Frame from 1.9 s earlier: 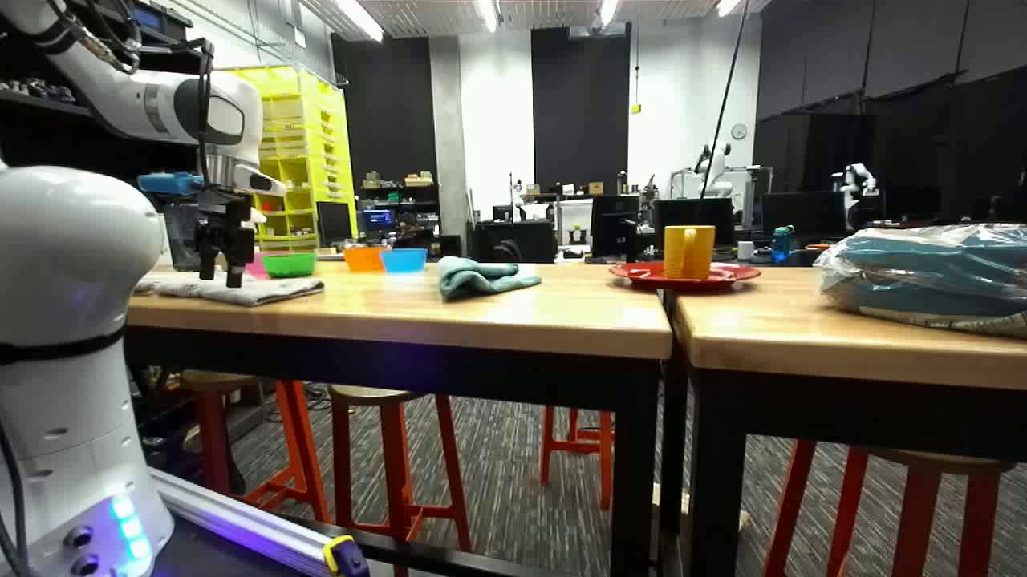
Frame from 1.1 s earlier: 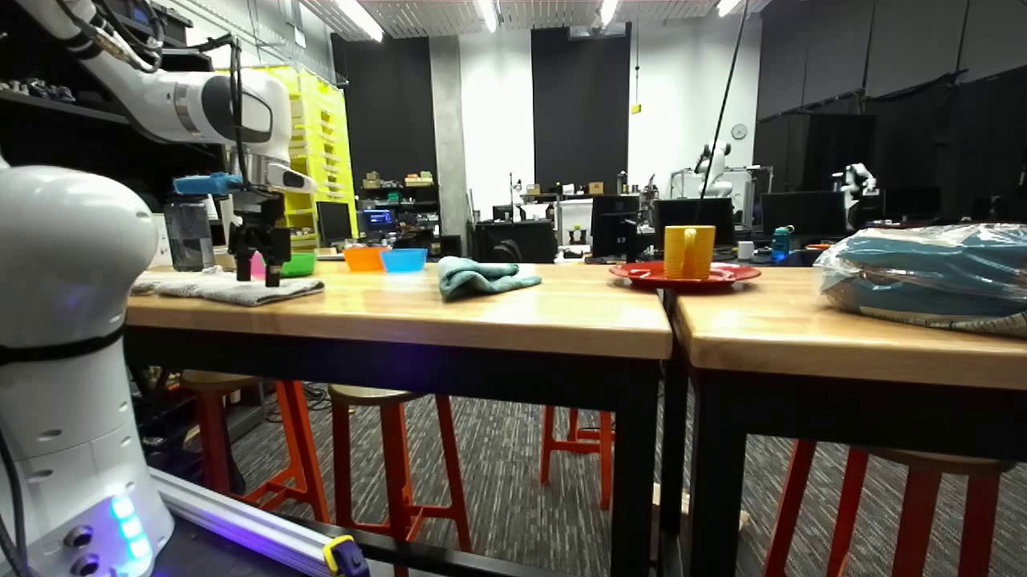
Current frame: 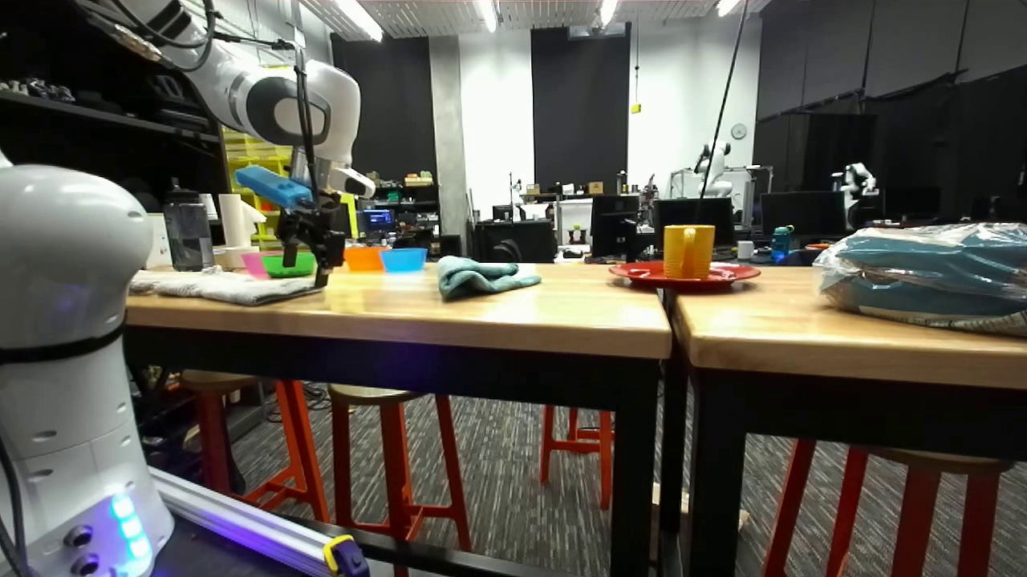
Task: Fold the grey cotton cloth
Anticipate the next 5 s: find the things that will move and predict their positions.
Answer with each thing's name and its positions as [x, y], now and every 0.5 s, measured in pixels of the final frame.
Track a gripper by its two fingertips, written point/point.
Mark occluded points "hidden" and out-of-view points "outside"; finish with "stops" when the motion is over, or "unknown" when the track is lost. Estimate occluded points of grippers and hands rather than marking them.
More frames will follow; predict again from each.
grey cotton cloth: [228, 288] [228, 288] [228, 287] [228, 286] [228, 283] [229, 279] [224, 274] [217, 272] [212, 274] [204, 274] [197, 275]
gripper: [320, 287]/[290, 269] [305, 296]/[279, 281] [294, 295]/[286, 291] [297, 291]/[295, 290] [292, 277]/[290, 276] [268, 263]/[266, 262] [240, 253]/[238, 253] [225, 252]/[223, 251] [218, 258]/[216, 257] [208, 263]/[206, 263] [189, 265]/[182, 264]

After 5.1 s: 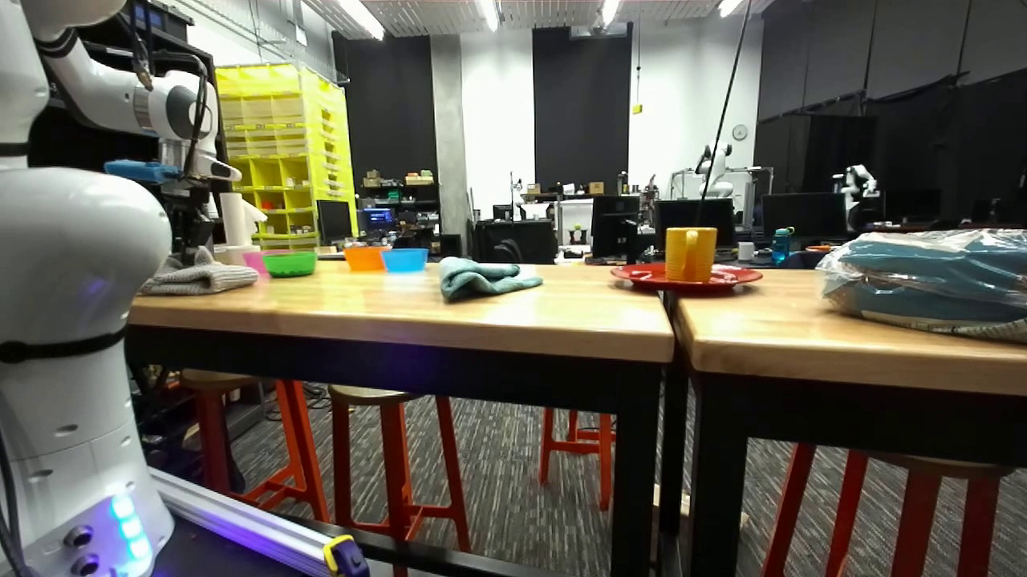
grey cotton cloth: [196, 276] [196, 276] [196, 276] [196, 276] [196, 276] [196, 276] [196, 276] [196, 276] [204, 275] [226, 274] [227, 274]
gripper: [188, 265]/[180, 263] [203, 254]/[180, 247] [234, 255]/[204, 243] [242, 267]/[210, 249] [240, 277]/[206, 255] [234, 280]/[201, 256] [232, 282]/[199, 258] [221, 282]/[207, 272] [230, 281]/[227, 280] [265, 279]/[263, 278] [262, 273]/[259, 272]

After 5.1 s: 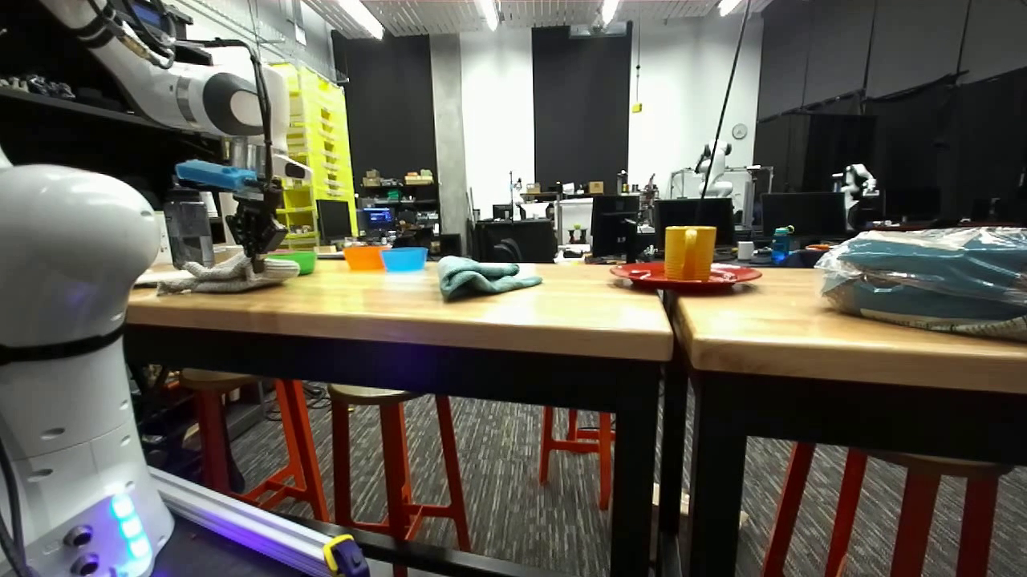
grey cotton cloth: [226, 274] [208, 274] [208, 269] [202, 266] [193, 266] stops
gripper: [257, 273]/[254, 272] [231, 272]/[228, 272] [233, 258]/[231, 258] [219, 252]/[216, 252] [202, 253]/[199, 253] [192, 256]/[189, 256] [181, 257]/[179, 257] [178, 268]/[175, 268] [175, 272]/[172, 272] [184, 270]/[168, 269] [186, 260]/[154, 255]

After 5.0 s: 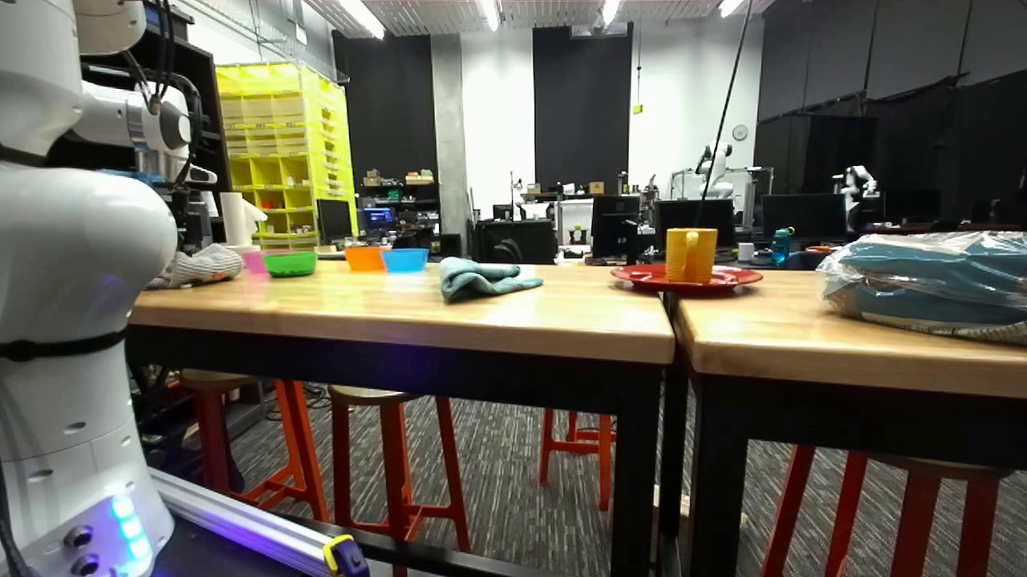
gripper: [186, 260]/[154, 255] [181, 251]/[154, 246] [183, 246]/[176, 245] [201, 255]/[200, 255] [204, 263]/[204, 263] [203, 271]/[203, 271] [200, 268]/[199, 268] [193, 255]/[192, 255] [200, 237]/[187, 236] [230, 224]/[199, 222] [260, 218]/[224, 214]

